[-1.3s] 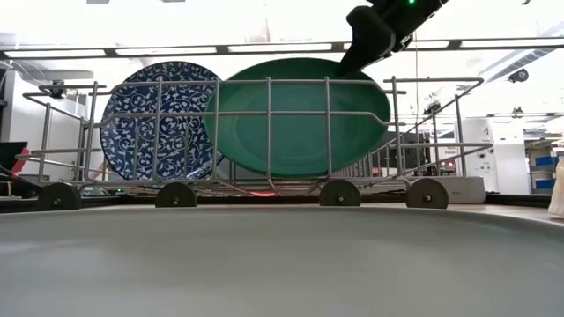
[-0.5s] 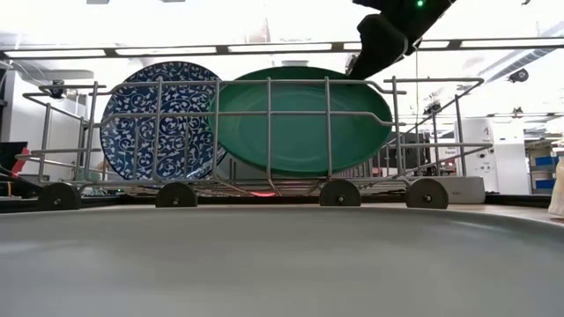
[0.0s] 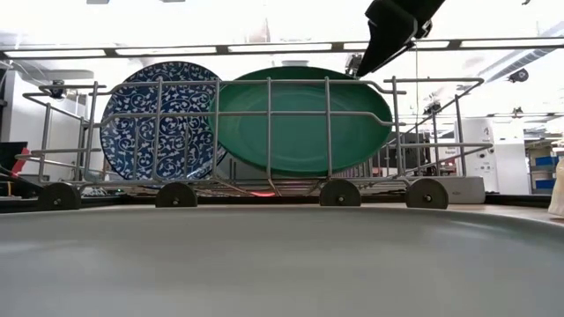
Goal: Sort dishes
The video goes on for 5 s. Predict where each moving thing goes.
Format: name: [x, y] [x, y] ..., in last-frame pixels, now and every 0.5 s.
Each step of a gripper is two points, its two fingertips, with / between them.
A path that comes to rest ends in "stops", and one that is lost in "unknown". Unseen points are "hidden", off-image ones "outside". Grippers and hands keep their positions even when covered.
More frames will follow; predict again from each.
green plate: [300, 122] [302, 120] [303, 119] [305, 118] [325, 111] [352, 108] [360, 117] [353, 122] stops
robot's right gripper: [359, 74]/[370, 70] [355, 71]/[366, 73] [341, 97]/[351, 100] [342, 91]/[342, 91] [351, 71]/[351, 71] [370, 65]/[371, 65] [375, 64]/[375, 63] [375, 65]/[376, 63] [391, 43]/[393, 43] outside/[435, 7] outside

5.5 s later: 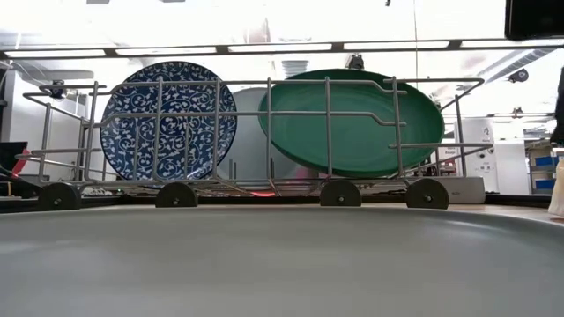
gray plate: [264, 277] [264, 276] [260, 233] [254, 180] [312, 31] hidden hidden [219, 0] [219, 0] [226, 2] [192, 4]
robot's right gripper: outside/[562, 149] [464, 187]/[479, 233] [361, 199]/[381, 243] [336, 157]/[337, 162] outside outside outside outside outside outside [231, 12]/[231, 12]

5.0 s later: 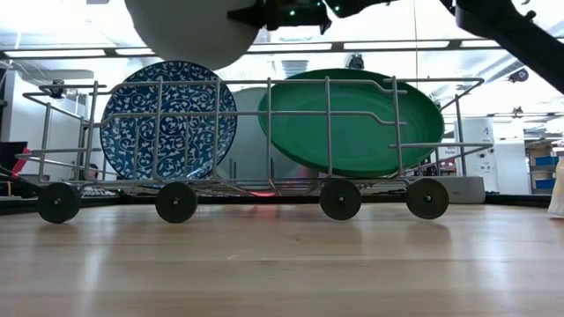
gray plate: [192, 4] [186, 21] [180, 37] [176, 36] [163, 13] [182, 10] [189, 22] [193, 37] [194, 41] [194, 41] [195, 37]
robot's right gripper: [231, 12]/[231, 12] [225, 37]/[225, 37] [220, 38]/[220, 38] [216, 36]/[216, 36] [208, 23]/[208, 23] [220, 20]/[220, 20] [227, 39]/[227, 39] [227, 50]/[227, 50] stops

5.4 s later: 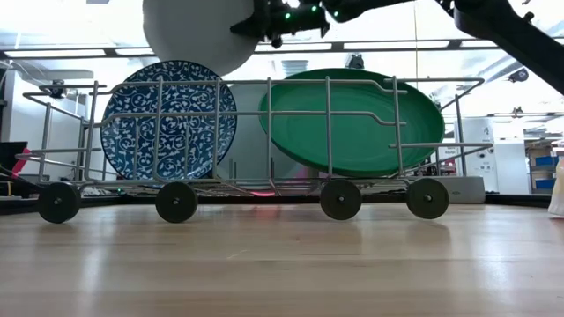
gray plate: [202, 19] [250, 41] [280, 73] [303, 91] [309, 91] [291, 67] [225, 48] [203, 68] [202, 67] [190, 75] [182, 81]
robot's right gripper: [234, 28]/[234, 28] [278, 37]/[279, 37] [306, 66]/[306, 66] [322, 78]/[323, 78] [329, 80]/[329, 80] [312, 42]/[313, 43] [254, 49]/[254, 49] [235, 65]/[235, 66] [235, 65]/[235, 66] [224, 73]/[224, 74] [218, 82]/[218, 82]

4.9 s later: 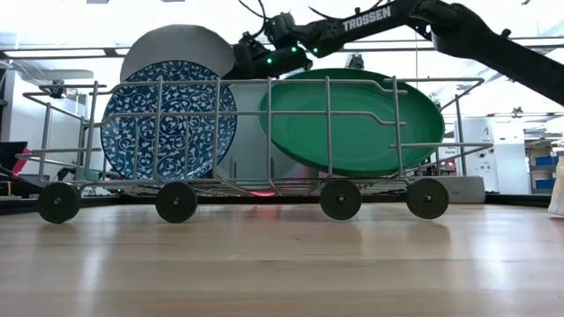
gray plate: [181, 82] [183, 83] [184, 86] [186, 88] [188, 91] [188, 92] hidden hidden hidden hidden hidden
robot's right gripper: [217, 82]/[217, 82] [221, 85]/[221, 85] [222, 88]/[222, 88] [223, 89]/[223, 90] [224, 91]/[224, 91] [224, 91]/[225, 92] [226, 81]/[229, 83] [252, 47]/[254, 49] [280, 52]/[280, 53] [273, 84]/[273, 84] [272, 97]/[272, 97]

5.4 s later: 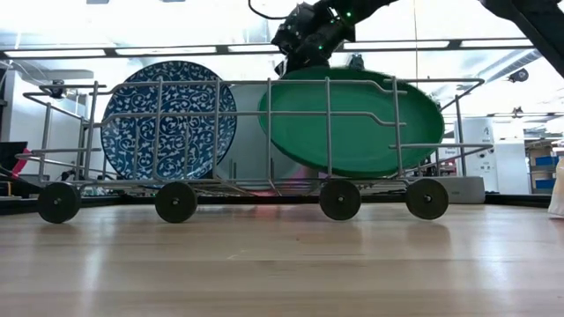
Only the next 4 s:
robot's right gripper: [271, 98]/[271, 98] [278, 94]/[278, 94] [278, 73]/[278, 73] [279, 91]/[279, 91] [280, 91]/[280, 91] [290, 60]/[290, 60] [287, 78]/[287, 78] [277, 84]/[277, 84] [283, 79]/[283, 79]

